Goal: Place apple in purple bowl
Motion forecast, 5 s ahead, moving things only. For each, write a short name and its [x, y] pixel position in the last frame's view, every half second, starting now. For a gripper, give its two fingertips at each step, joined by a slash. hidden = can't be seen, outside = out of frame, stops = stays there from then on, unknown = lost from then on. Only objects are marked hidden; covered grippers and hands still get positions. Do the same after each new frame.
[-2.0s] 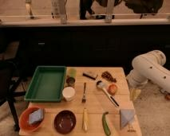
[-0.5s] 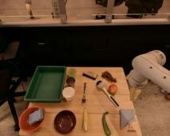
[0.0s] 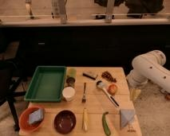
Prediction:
robot's right gripper: [132, 98]/[126, 79] [132, 98]/[126, 79] [131, 97]/[121, 80] [128, 93]/[110, 82] [125, 89]/[106, 83] [125, 89]/[106, 83] [124, 87]/[105, 85] [125, 85]/[107, 84] [126, 84]/[109, 83] [125, 86]/[109, 85] [123, 87]/[107, 87]

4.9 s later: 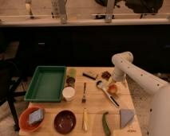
red-yellow apple: [113, 89] [113, 89] [114, 89] [115, 87] [114, 88] [110, 92] [107, 96] [106, 97] [101, 96] [90, 98] [81, 105]
robot's right gripper: [124, 87]/[107, 87] [122, 88]/[106, 89] [117, 89]/[110, 90] [115, 88]/[114, 88] [113, 88]/[112, 88] [109, 93]/[108, 93] [106, 97]/[105, 97] [106, 97]/[105, 97] [103, 96]/[102, 96] [88, 98]/[87, 98] [81, 106]/[80, 106]

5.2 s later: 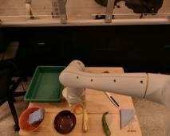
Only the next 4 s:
red-yellow apple: [79, 109] [77, 110] [77, 111] [73, 113] [67, 117] [64, 119] [64, 119] [64, 121] [64, 124]
robot's right gripper: [78, 109]/[77, 110] [77, 111]/[75, 111] [77, 111]/[75, 112] [73, 113]/[72, 113] [66, 117]/[65, 118] [64, 119]/[62, 120] [71, 117]/[55, 122] [74, 115]/[52, 122] [74, 115]/[52, 122]

